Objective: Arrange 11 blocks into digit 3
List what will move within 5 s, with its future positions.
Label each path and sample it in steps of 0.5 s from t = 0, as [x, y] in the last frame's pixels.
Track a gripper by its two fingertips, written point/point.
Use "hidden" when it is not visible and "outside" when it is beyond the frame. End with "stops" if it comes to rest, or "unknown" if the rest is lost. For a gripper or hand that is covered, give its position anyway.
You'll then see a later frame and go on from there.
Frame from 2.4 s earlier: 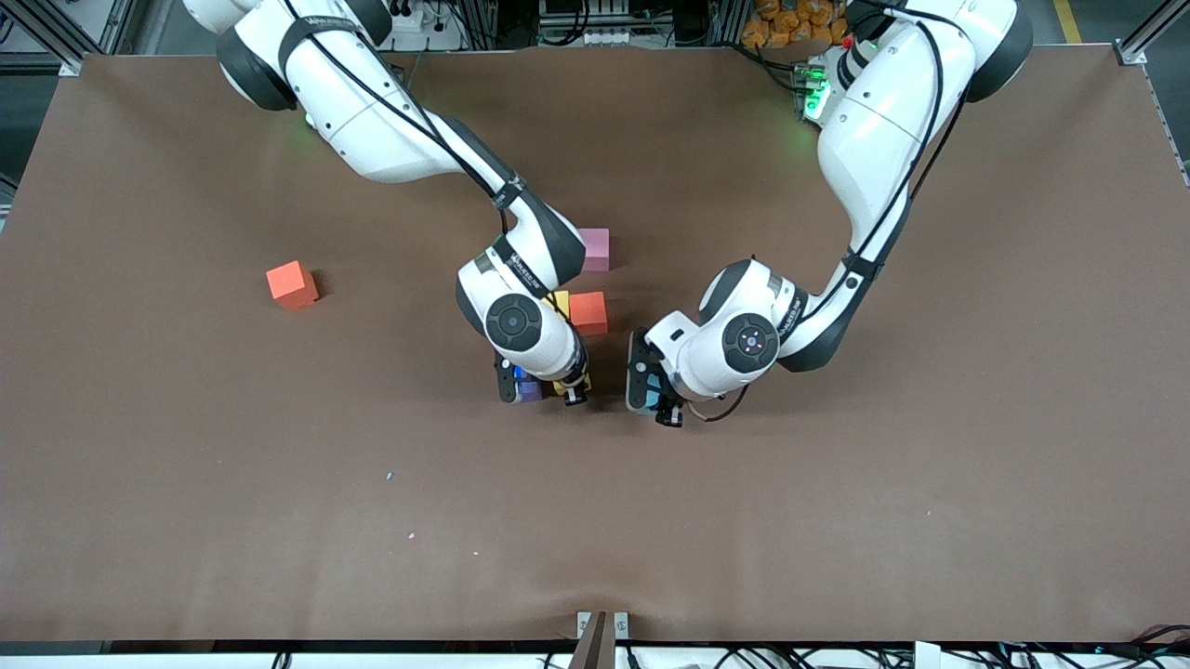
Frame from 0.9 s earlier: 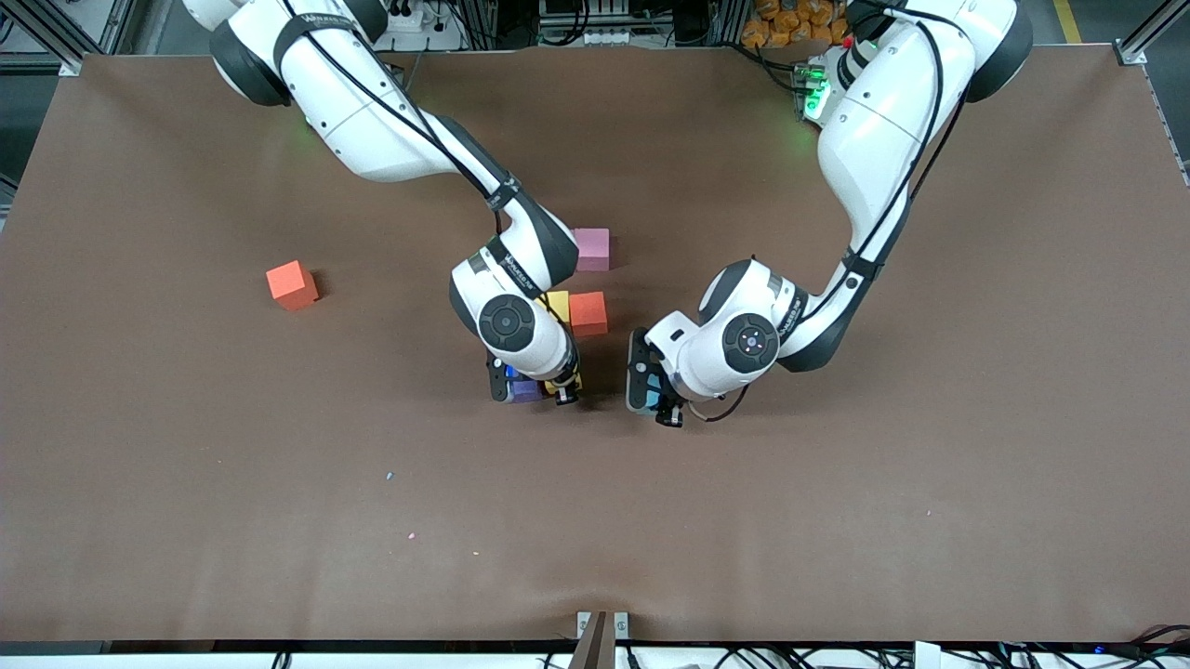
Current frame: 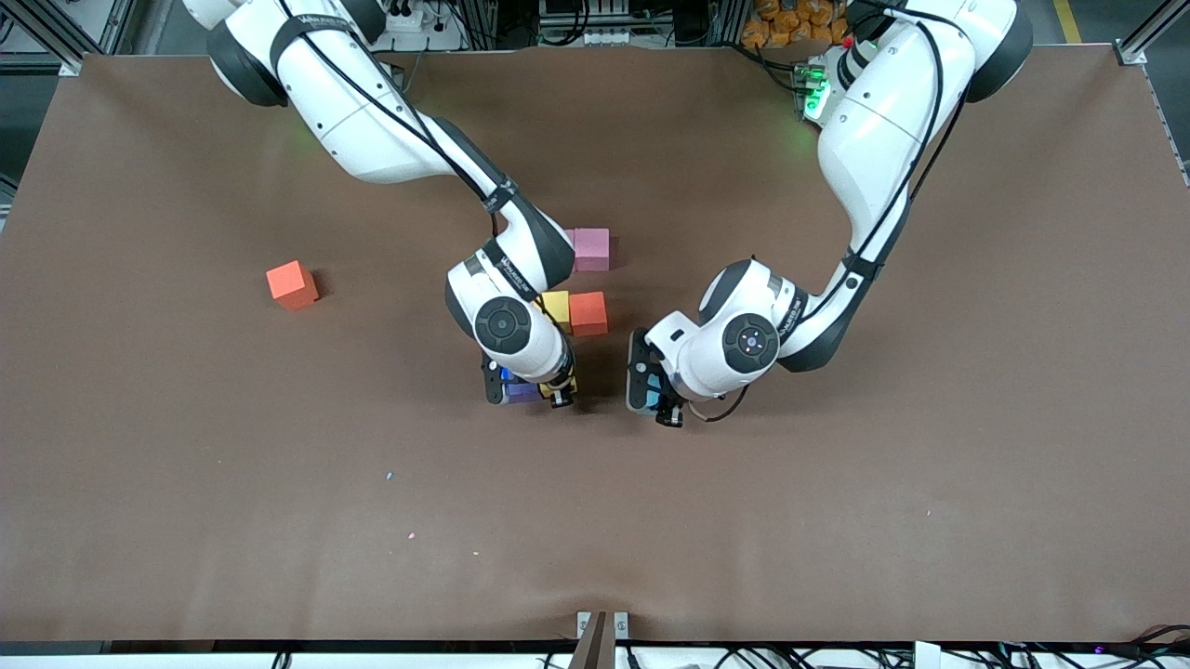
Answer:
light blue block: [647, 387] [647, 387] [646, 387] [641, 384] [610, 367] [596, 363] stops
robot's left gripper: [656, 379]/[655, 408] [656, 379]/[655, 408] [656, 379]/[655, 408] [650, 376]/[650, 404] [612, 348]/[615, 376] [604, 344]/[608, 372] [597, 356]/[602, 384] [591, 359]/[595, 387] stops
robot's right gripper: [564, 362]/[568, 388] [562, 362]/[566, 389] [559, 349]/[566, 396] [559, 341]/[567, 390] [513, 361]/[522, 412] [367, 410]/[384, 461] [235, 415]/[275, 454] [140, 350]/[209, 365] [100, 284]/[182, 283] [127, 281]/[203, 279] [133, 273]/[209, 271]

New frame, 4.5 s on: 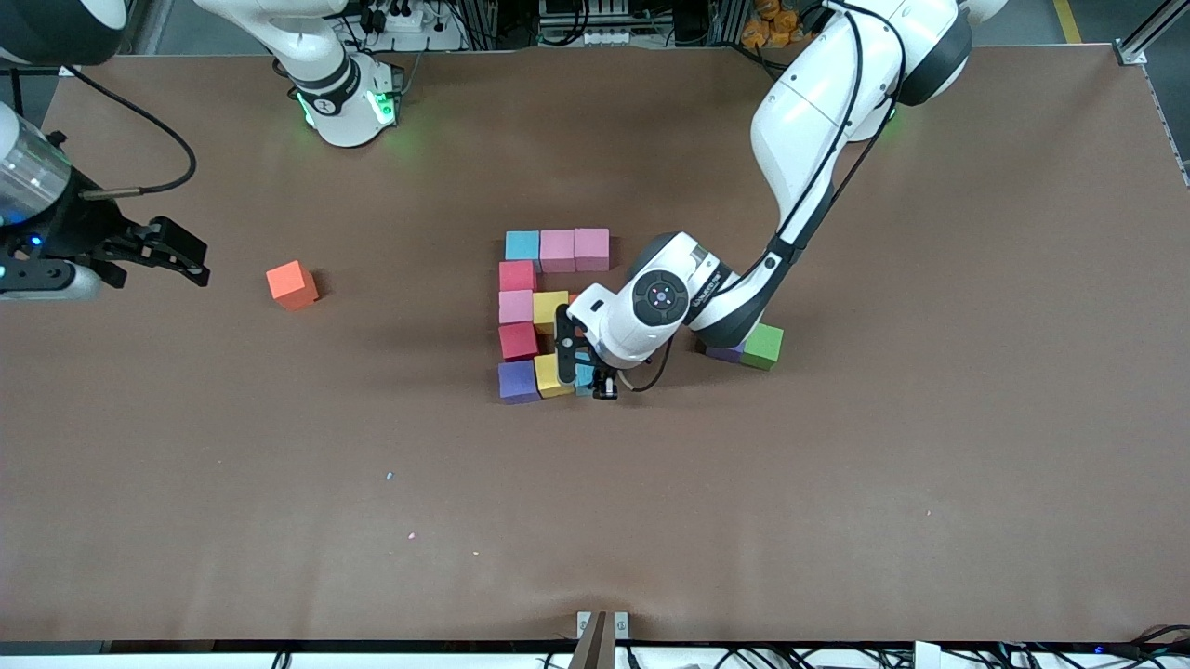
robot's left gripper: [590, 358]/[592, 386] [589, 358]/[591, 386] [584, 349]/[591, 395] [583, 344]/[589, 392] [598, 326]/[608, 374] [649, 340]/[668, 392] [681, 350]/[718, 395] [700, 337]/[754, 364] [772, 326]/[839, 334] [947, 298]/[1020, 291] [1015, 239]/[1084, 226]
robot's right gripper: [128, 281]/[204, 280] [132, 270]/[208, 268] [83, 259]/[159, 251] [54, 247]/[129, 236] [80, 257]/[152, 248] [35, 253]/[115, 251] [44, 248]/[125, 244] [26, 234]/[101, 234] [49, 247]/[125, 244] [54, 237]/[129, 235] [46, 257]/[122, 255]

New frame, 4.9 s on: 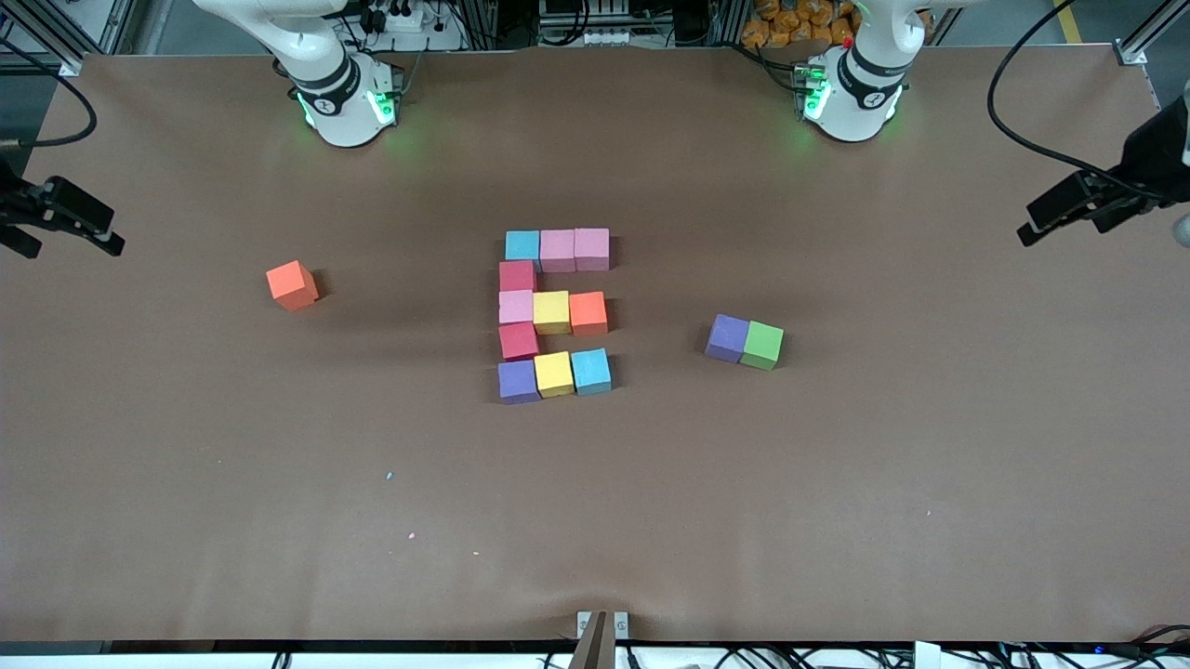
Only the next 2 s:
robot's left gripper: [1022, 242]/[1091, 228] [992, 230]/[1061, 219] [1011, 229]/[1083, 229] stops

